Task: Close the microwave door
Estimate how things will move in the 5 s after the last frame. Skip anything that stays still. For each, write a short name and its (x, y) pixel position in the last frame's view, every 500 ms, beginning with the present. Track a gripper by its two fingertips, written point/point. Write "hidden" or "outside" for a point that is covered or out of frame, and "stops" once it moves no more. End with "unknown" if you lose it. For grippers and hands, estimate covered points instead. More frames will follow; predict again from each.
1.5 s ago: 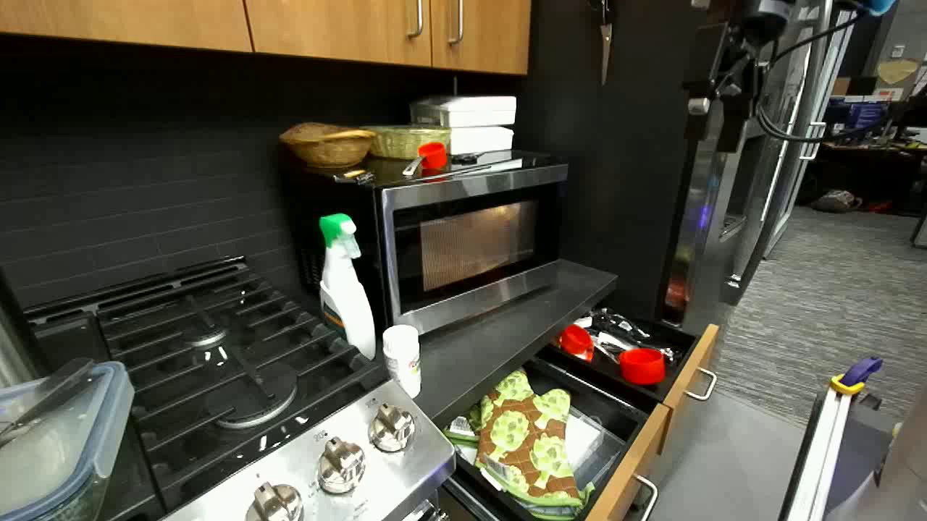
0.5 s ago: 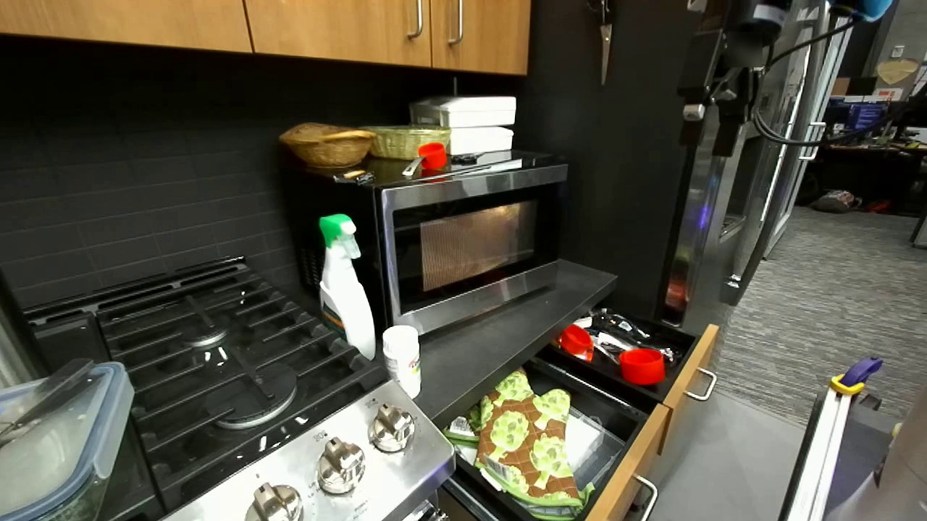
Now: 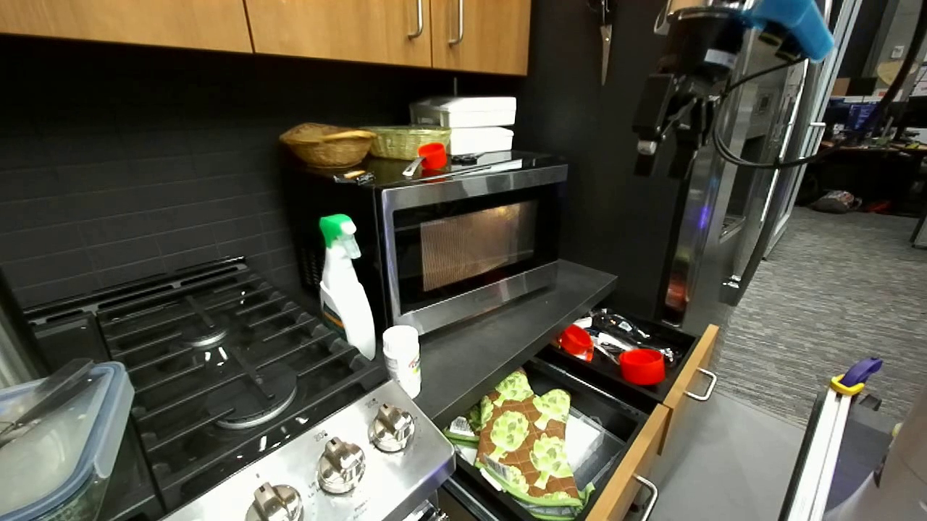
gripper: (675, 178)/(644, 176) (627, 209)/(595, 213) (604, 235)/(571, 242) (596, 240)/(562, 248) (582, 244)/(548, 253) (561, 248)/(526, 258) (544, 244)/(507, 251) (539, 245)/(499, 251) stops

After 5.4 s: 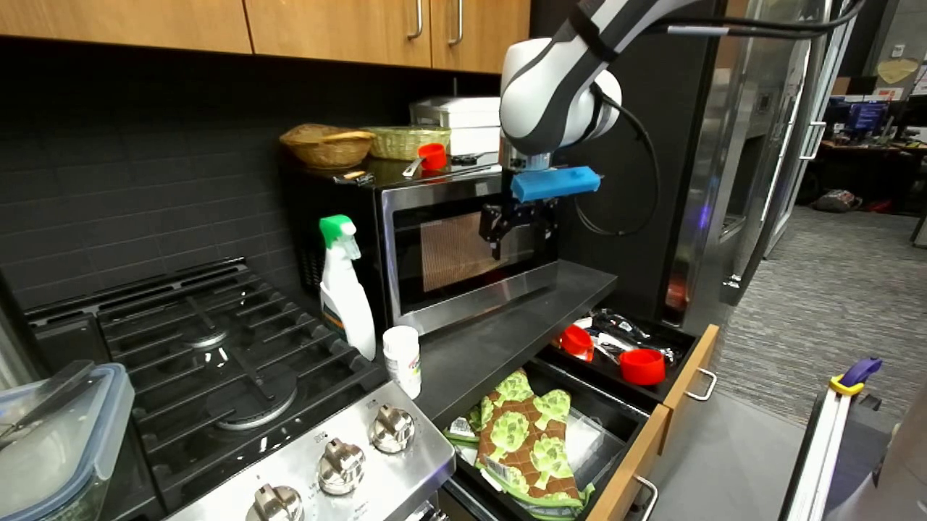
gripper: (539, 249)/(498, 257) (539, 249)/(498, 257) (545, 246)/(506, 253) (550, 239)/(513, 247) (544, 233)/(510, 242) (539, 235)/(506, 244) (534, 237)/(501, 249) (536, 233)/(504, 248) (545, 230)/(513, 245) stops

